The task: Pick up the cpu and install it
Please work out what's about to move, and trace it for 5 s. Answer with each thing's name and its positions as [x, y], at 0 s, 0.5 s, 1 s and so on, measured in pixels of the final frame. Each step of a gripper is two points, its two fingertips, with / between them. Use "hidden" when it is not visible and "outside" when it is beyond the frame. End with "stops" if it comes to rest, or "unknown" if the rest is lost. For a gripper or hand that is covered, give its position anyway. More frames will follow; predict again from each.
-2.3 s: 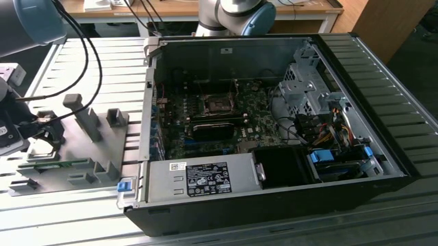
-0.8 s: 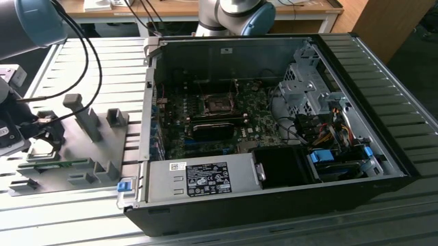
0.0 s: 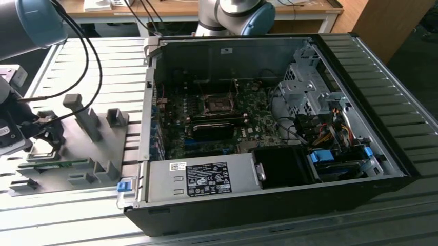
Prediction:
square silver CPU: [44, 150] [44, 150] [44, 150] [44, 150] [43, 149] [41, 147] [39, 144] [37, 143] stops
gripper: [63, 154]/[34, 157] [61, 155]/[37, 157] [60, 155]/[39, 157] [60, 155]/[39, 157] [58, 154]/[38, 156] [57, 153]/[36, 155] [56, 152]/[35, 153] [54, 150]/[33, 152] stops

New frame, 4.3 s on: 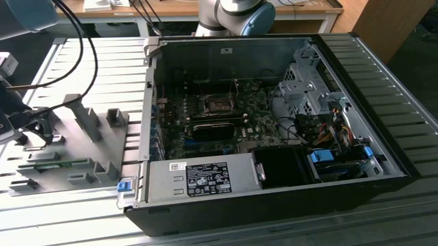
square silver CPU: [36, 141] [35, 141] [34, 140] [33, 139] [33, 139] [32, 138] [31, 138] stops

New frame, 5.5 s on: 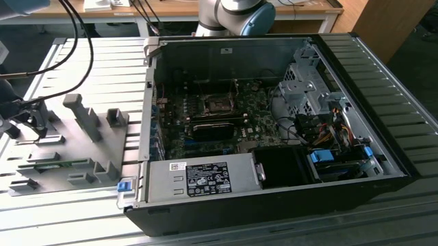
square silver CPU: [28, 135] [27, 134] [27, 133] [26, 133] [26, 132] [25, 131] [24, 131] [23, 130] stops
gripper: [47, 143]/[25, 145] [47, 143]/[24, 145] [46, 142]/[23, 144] [46, 142]/[23, 143] [45, 141]/[22, 143] [44, 140]/[21, 142] [44, 140]/[20, 141] stops

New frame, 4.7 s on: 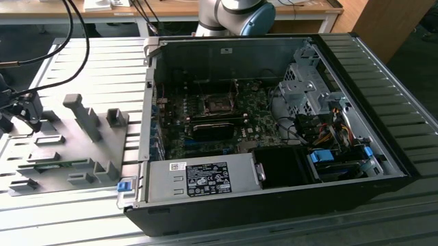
square silver CPU: [22, 129] [21, 128] [20, 128] [20, 127] [19, 126] [18, 125] [15, 123] [13, 121] [10, 118] [8, 116] [6, 114]
gripper: [42, 138]/[18, 140] [41, 137]/[17, 139] [41, 137]/[17, 138] [40, 137]/[17, 138] [40, 136]/[16, 138] [39, 135]/[15, 137] [37, 133]/[12, 135] [33, 130]/[9, 132] [31, 128]/[6, 130] [29, 126]/[4, 128] [28, 125]/[2, 126]

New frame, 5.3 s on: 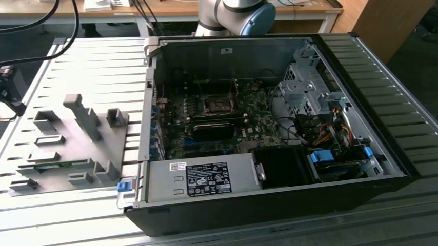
square silver CPU: [4, 112] [3, 109] [1, 107] [0, 104] [0, 103] [0, 102] hidden hidden hidden hidden hidden
gripper: [26, 123]/[0, 125] [24, 121]/outside [22, 119]/outside [20, 117]/outside [17, 115]/outside [15, 113]/outside [13, 110]/outside [11, 108]/outside [8, 105]/outside [5, 102]/outside [1, 99]/outside

